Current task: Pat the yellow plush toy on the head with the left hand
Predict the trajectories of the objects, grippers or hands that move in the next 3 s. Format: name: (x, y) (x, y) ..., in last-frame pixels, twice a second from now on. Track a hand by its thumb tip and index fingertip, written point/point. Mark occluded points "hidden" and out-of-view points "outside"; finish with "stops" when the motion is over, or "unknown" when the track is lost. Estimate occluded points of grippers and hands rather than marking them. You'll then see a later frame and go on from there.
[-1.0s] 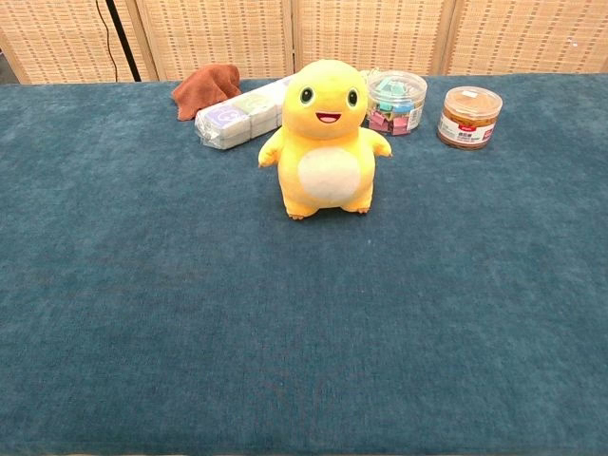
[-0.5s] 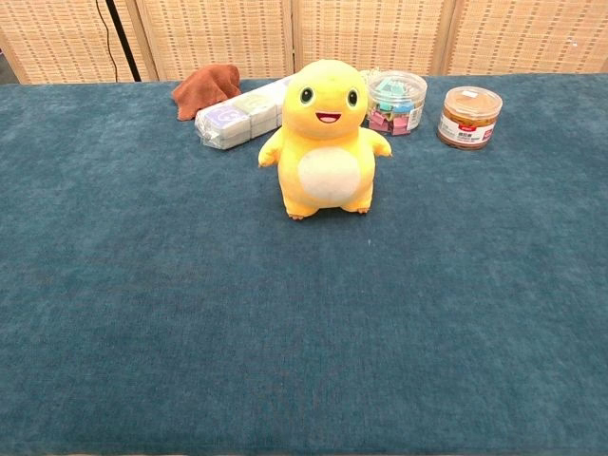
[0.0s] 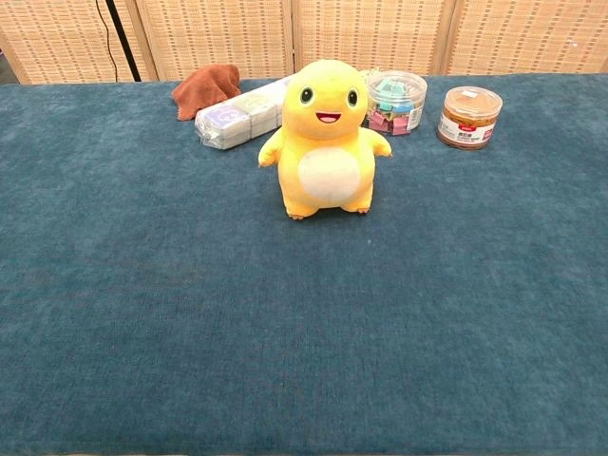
five-fingered robot hand: outside (18, 26)/(5, 0) (313, 11)/(306, 0) (381, 69)/(378, 4) (406, 95)/(397, 35) (419, 131)/(410, 72) (421, 123)/(413, 63)

